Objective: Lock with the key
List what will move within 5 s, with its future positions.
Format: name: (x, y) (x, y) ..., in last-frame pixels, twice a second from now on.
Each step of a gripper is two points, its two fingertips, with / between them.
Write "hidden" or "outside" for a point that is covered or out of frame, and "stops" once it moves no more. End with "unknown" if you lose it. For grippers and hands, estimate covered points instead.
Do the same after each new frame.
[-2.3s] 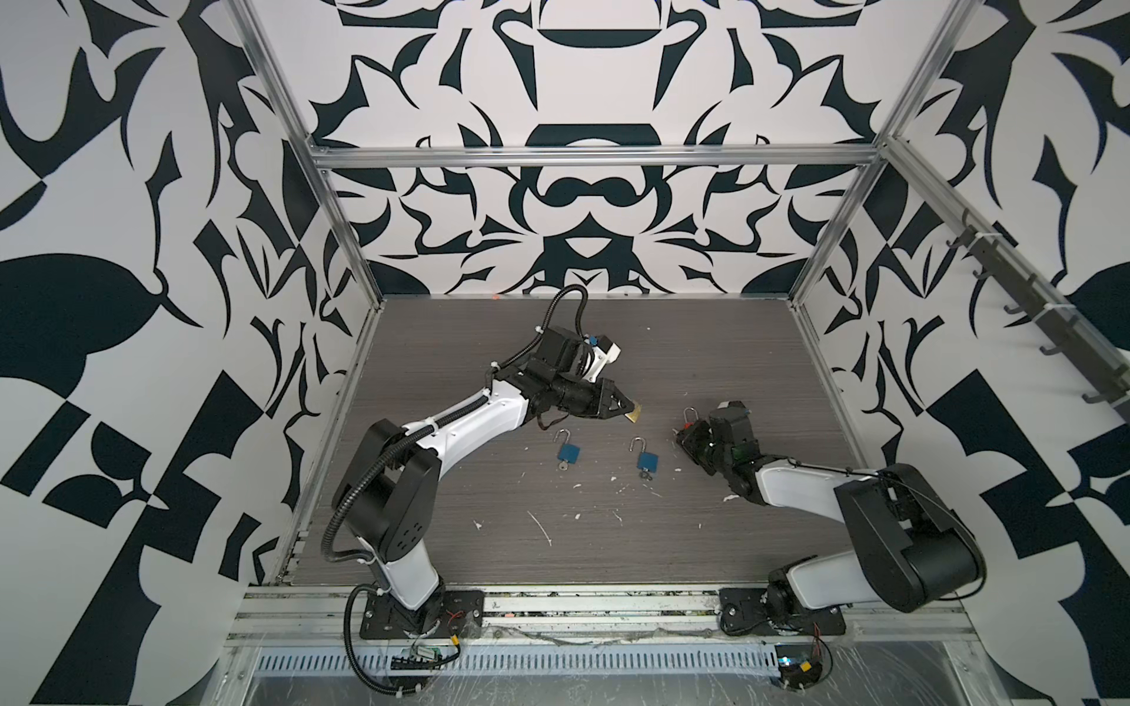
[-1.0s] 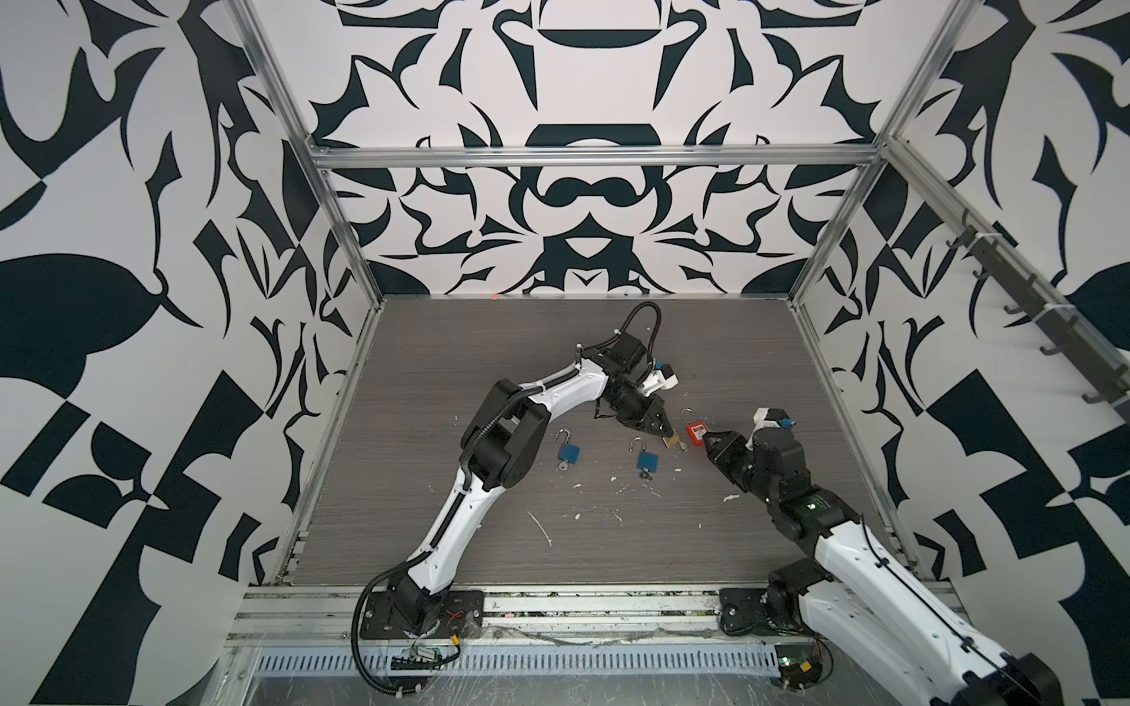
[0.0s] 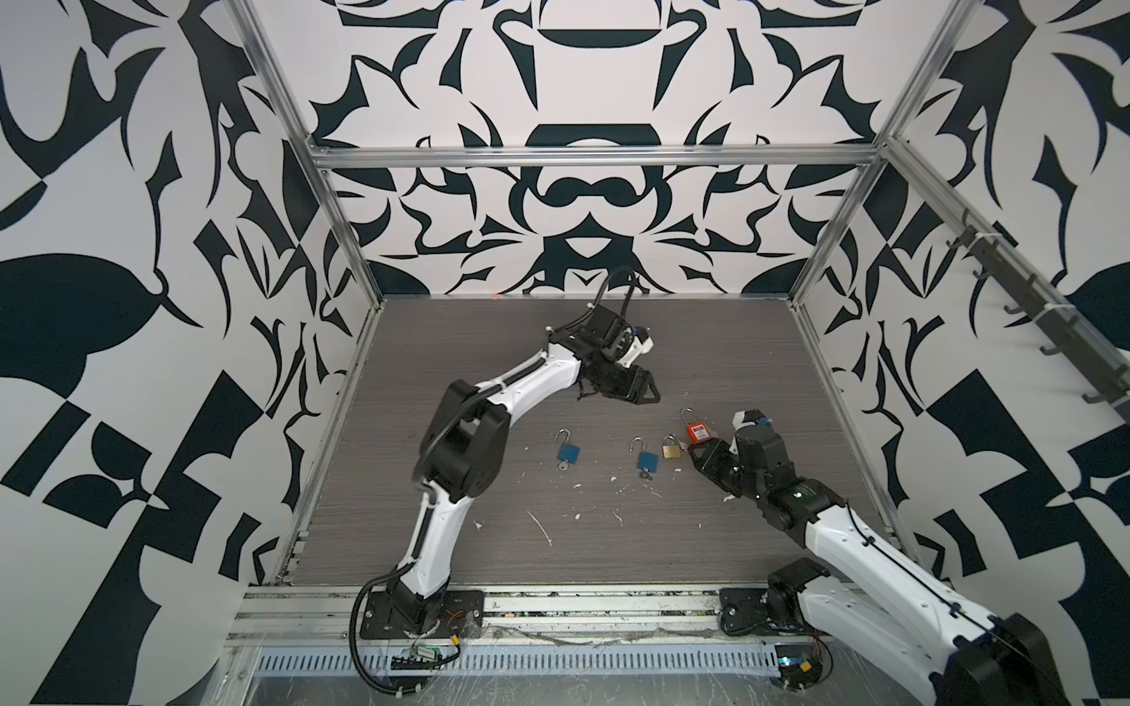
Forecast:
blue padlock with key: (646, 459) (646, 459) (646, 459) (646, 459) hidden hidden (621, 448) (600, 448) (596, 452) (595, 451) (592, 439)
robot's left gripper: (640, 396)/(660, 400) (570, 428)/(602, 431) (547, 440)/(574, 439) (544, 438)/(568, 436) (543, 441)/(566, 438) (543, 442)/(566, 439) (544, 449)/(566, 442) (552, 440)/(570, 435) (575, 440)/(584, 439) (586, 440)/(588, 440) (582, 426)/(583, 425)
robot's right gripper: (689, 449)/(701, 458) (660, 455)/(682, 461) (638, 444)/(663, 449) (635, 453)/(659, 458) (631, 459)/(654, 464) (630, 458)/(647, 459) (621, 454)/(637, 449) (597, 456)/(611, 448) (588, 458)/(601, 450) (590, 457)/(603, 449) (598, 440)/(618, 428)

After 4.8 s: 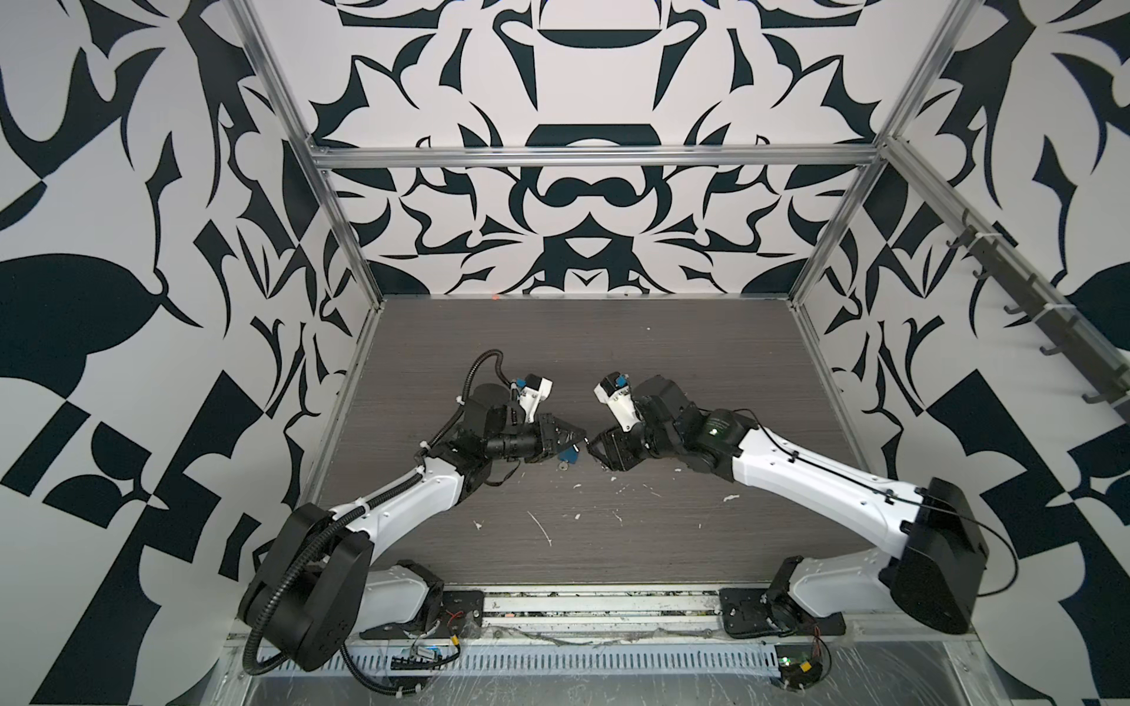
blue padlock with key: (595, 447) (588, 429) (587, 426) (586, 425) (586, 425) (584, 424) (583, 425) (579, 433) (572, 441) stops
robot's left gripper: (583, 435)/(585, 434) (577, 418)/(578, 416) (575, 416)/(576, 414) (577, 416)/(577, 414) (578, 414)/(578, 411) (578, 412)/(579, 410) (579, 412)/(580, 409) (555, 415)/(562, 404) (550, 428)/(560, 423) (558, 432)/(566, 431) (561, 432)/(561, 432)
robot's right gripper: (589, 449)/(607, 439) (598, 440)/(615, 428) (591, 439)/(603, 431) (587, 433)/(593, 428) (584, 433)/(592, 427) (584, 433)/(591, 429) (586, 429)/(591, 426) (583, 437)/(585, 437) (575, 438)/(577, 438) stops

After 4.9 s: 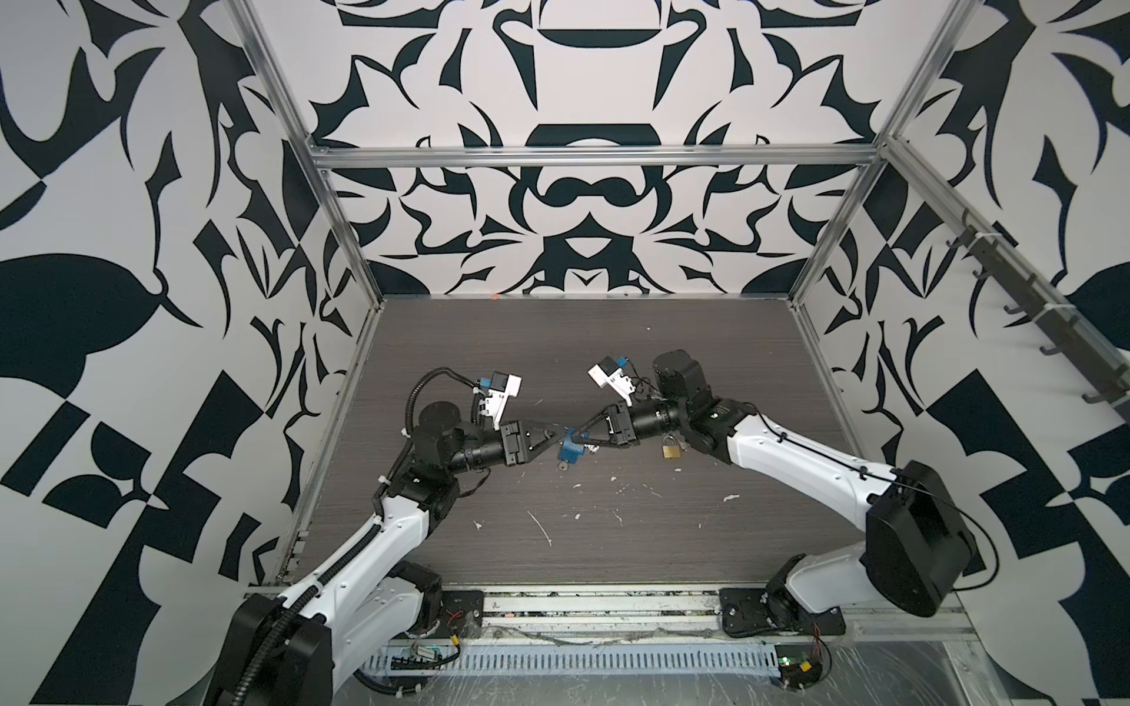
blue padlock with key: (569, 438) (567, 434) (563, 424) (563, 424) (565, 422) (566, 419) (561, 408) (558, 401) (561, 396) (568, 410) hidden
robot's left gripper: (560, 432)/(564, 432) (556, 426)/(557, 426) (550, 418)/(551, 417) (541, 417)/(545, 413) (543, 420)/(544, 419) (546, 416)/(546, 415) (541, 407)/(542, 406) (540, 399)/(541, 398) (547, 396)/(548, 395) (575, 435)/(575, 434) (565, 429)/(565, 429)
robot's right gripper: (572, 439)/(574, 440) (571, 433)/(572, 434) (569, 422)/(570, 423) (571, 419)/(571, 421) (572, 419)/(573, 420) (573, 417)/(574, 418) (566, 407)/(566, 409) (561, 400)/(562, 402) (564, 393)/(565, 395) (556, 384)/(557, 385) (575, 393)/(575, 393)

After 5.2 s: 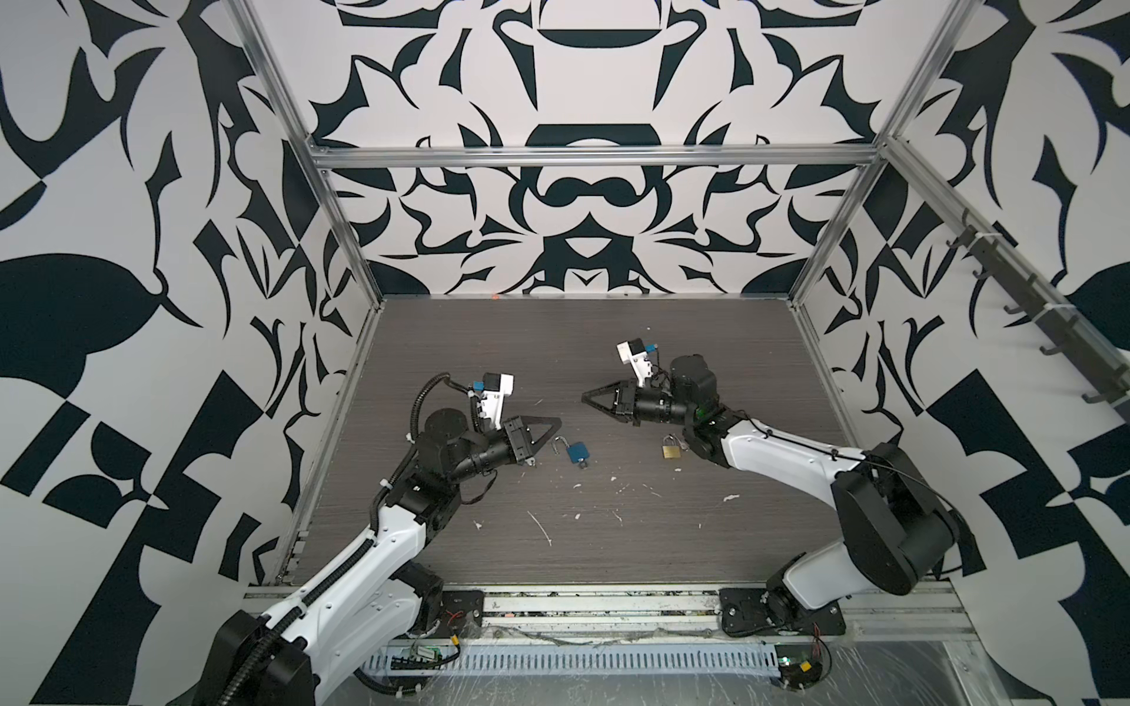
blue padlock with key: hidden (508, 459) (508, 459) (508, 459) (508, 459) (508, 459) (508, 459) (520, 451) (532, 446) (539, 448) (542, 447)
robot's left gripper: (559, 422)/(560, 422) (499, 424)/(523, 408) (466, 450)/(483, 423) (469, 454)/(481, 427) (471, 455)/(483, 428) (475, 462)/(485, 434) (477, 463)/(487, 435) (478, 466)/(488, 438) (489, 472)/(501, 444) (524, 444)/(535, 430) (528, 443)/(539, 431)
robot's right gripper: (582, 399)/(582, 399) (541, 437)/(557, 431) (521, 473)/(536, 451) (506, 475)/(518, 446) (508, 465)/(519, 440) (508, 474)/(518, 448) (507, 470)/(515, 451) (513, 465)/(519, 452) (531, 450)/(538, 437) (543, 460)/(549, 446) (546, 460)/(552, 447)

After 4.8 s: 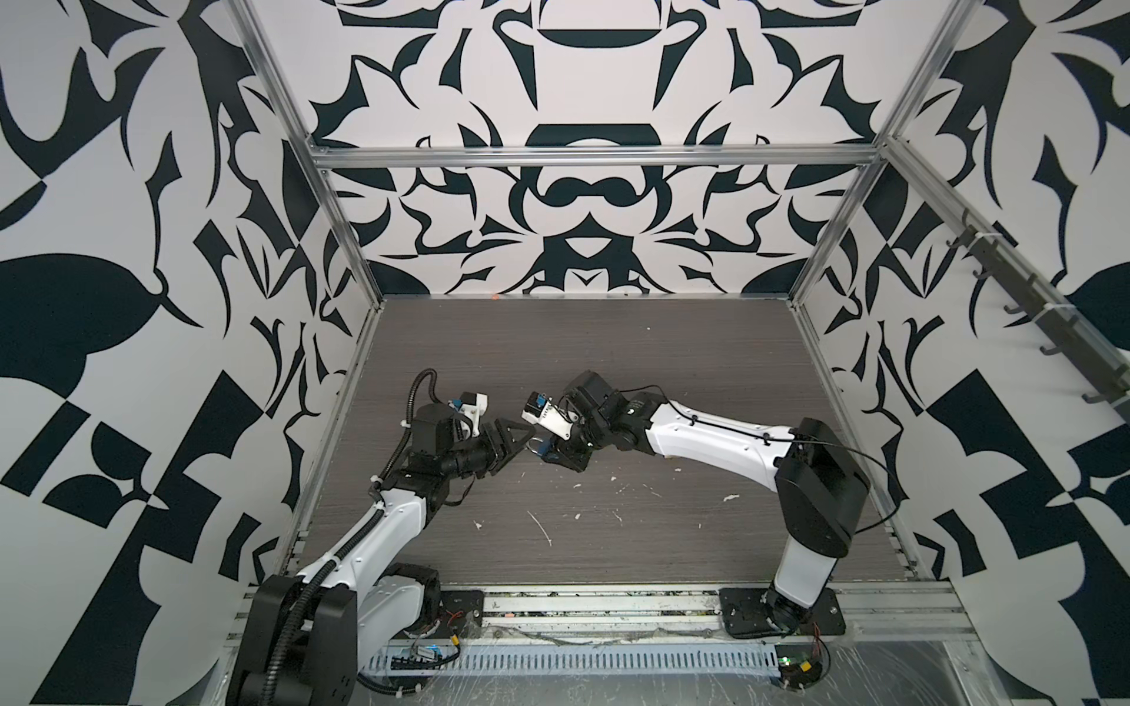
blue padlock with key: (540, 447) (545, 448) (547, 444) (547, 443) (549, 443) (556, 436) (558, 424) (559, 418) stops
robot's left gripper: (523, 445)/(535, 430) (536, 444)/(545, 434) (527, 445)/(543, 430) (539, 442)/(548, 432) (553, 446)/(557, 441) (557, 434)/(559, 432) (558, 421)/(559, 418) (559, 414)/(560, 411) stops
robot's right gripper: (544, 459)/(551, 445) (547, 461)/(554, 447) (549, 455)/(556, 441) (548, 454)/(555, 439) (549, 455)/(555, 440) (578, 427)/(589, 420) (585, 395)/(588, 399) (582, 401)/(584, 404) (578, 411)/(581, 414) (575, 416)/(578, 418) (571, 420)/(572, 421)

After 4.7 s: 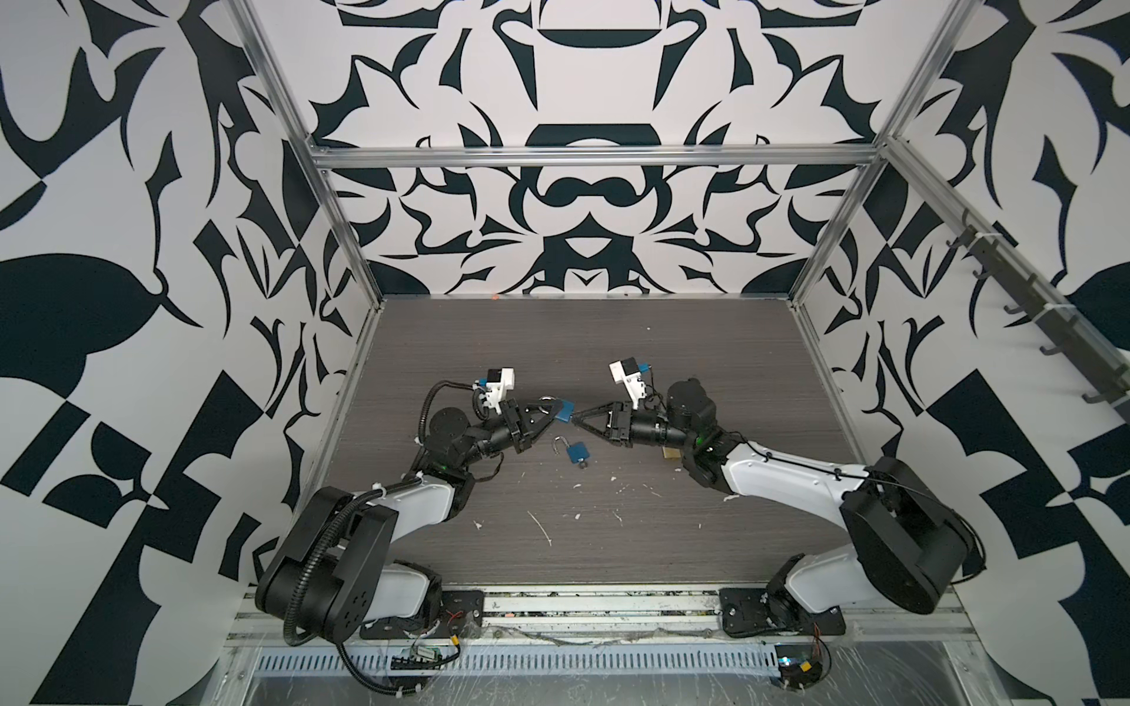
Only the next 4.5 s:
blue padlock with key: (560, 409) (560, 408) (560, 408) (561, 409) (577, 404) (590, 413) (593, 432) (621, 437) (631, 442) (636, 448)
robot's left gripper: (562, 408)/(562, 404) (562, 407)/(562, 404) (561, 406)/(561, 404) (562, 411)/(562, 408) (570, 399)/(572, 396) (593, 411)/(597, 410) (596, 430)/(600, 429) (626, 432)/(630, 431) (635, 449)/(640, 448) (632, 443)/(646, 442)
robot's right gripper: (573, 419)/(574, 421) (570, 417)/(572, 419) (571, 416)/(571, 416) (582, 419)/(583, 419) (615, 421)/(616, 421) (644, 438)/(645, 439) (650, 447)/(652, 449) (655, 442)/(665, 454) (669, 445)/(680, 455) (657, 454)/(671, 464)

